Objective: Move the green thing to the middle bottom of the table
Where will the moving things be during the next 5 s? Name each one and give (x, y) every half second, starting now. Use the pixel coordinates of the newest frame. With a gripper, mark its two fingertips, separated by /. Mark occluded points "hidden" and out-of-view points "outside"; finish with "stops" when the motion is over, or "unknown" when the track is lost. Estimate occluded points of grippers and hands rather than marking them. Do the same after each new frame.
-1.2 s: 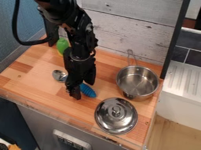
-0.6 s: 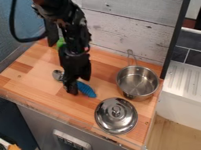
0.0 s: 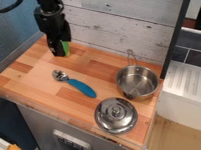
green and yellow toy corn: (63, 47) (63, 47) (63, 47) (64, 51) (61, 54) (62, 70) (65, 93) (66, 101) stops
black robot gripper: (61, 55)/(68, 40) (60, 48)/(63, 35) (62, 54)/(65, 43) (62, 58)/(66, 47) (59, 61)/(64, 50) (58, 78)/(66, 65) (60, 102)/(71, 88) (61, 107)/(74, 92) (60, 104)/(74, 86) (59, 100)/(75, 81) (58, 97)/(73, 77)

